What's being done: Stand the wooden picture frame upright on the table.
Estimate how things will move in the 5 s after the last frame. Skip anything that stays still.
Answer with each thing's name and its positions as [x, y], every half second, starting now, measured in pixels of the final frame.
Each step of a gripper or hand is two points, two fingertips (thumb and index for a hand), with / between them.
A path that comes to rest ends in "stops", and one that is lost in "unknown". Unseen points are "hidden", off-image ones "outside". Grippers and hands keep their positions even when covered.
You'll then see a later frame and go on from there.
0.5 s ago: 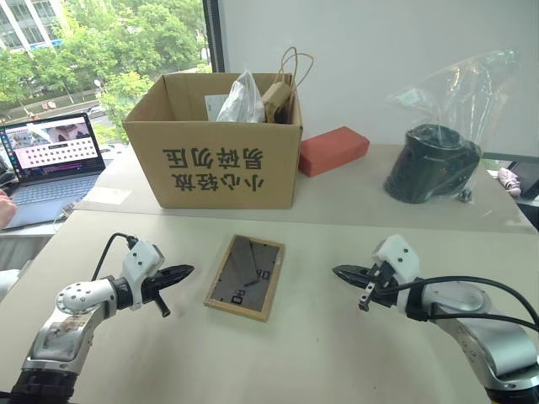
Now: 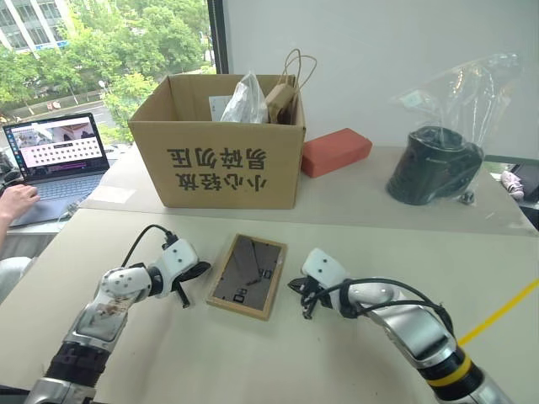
wooden picture frame: [248, 277] [266, 281] [284, 284] [281, 284] [283, 285] [283, 284] [283, 284] [284, 285] [286, 286] [287, 286] [291, 289]
left gripper: [210, 263]/[211, 267] [231, 270]/[232, 273] [253, 276]/[253, 279] [230, 263]/[228, 291] [253, 268]/[246, 298] [265, 276]/[254, 298] [266, 285]/[257, 297] [267, 286]/[258, 298] [268, 287]/[259, 299] [269, 288]/[259, 300] [273, 289]/[263, 301]
right gripper: [287, 285]/[289, 283] [301, 287]/[302, 284] [315, 289]/[316, 285] [315, 291]/[317, 288] [314, 293]/[316, 290] [313, 294]/[315, 291] [312, 295]/[314, 291] [300, 291]/[305, 282] [285, 286]/[294, 270] [269, 282]/[282, 258] [307, 272]/[321, 250]
hand on the right: [30, 190]/[37, 189] [40, 188]/[47, 188] [49, 185]/[56, 186] [49, 194]/[57, 197] [53, 197]/[61, 200] [52, 198]/[61, 201] [49, 198]/[58, 199] [43, 197]/[54, 198] [39, 199]/[53, 197] [35, 200]/[51, 196] [58, 205]/[77, 207]

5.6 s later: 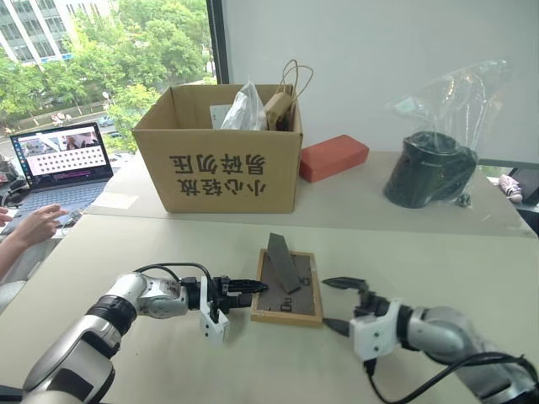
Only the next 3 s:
wooden picture frame: [286, 287] [285, 285] [295, 249] [313, 210] [313, 229] [313, 247] [311, 253]
left gripper: [269, 287]/[259, 300] [267, 283]/[258, 300] [244, 268]/[246, 296] [212, 257]/[233, 288] [209, 260]/[233, 287] [207, 262]/[234, 287] [197, 257]/[228, 274]
right gripper: [322, 281]/[322, 320] [296, 283]/[307, 319] [305, 257]/[314, 265] [330, 224]/[339, 208] [349, 249]/[361, 231] [367, 273]/[384, 254] [368, 280]/[393, 264]
hand on the right: [52, 208]/[68, 211] [42, 206]/[53, 209] [43, 208]/[50, 212] [49, 206]/[57, 211] [53, 205]/[60, 210] stops

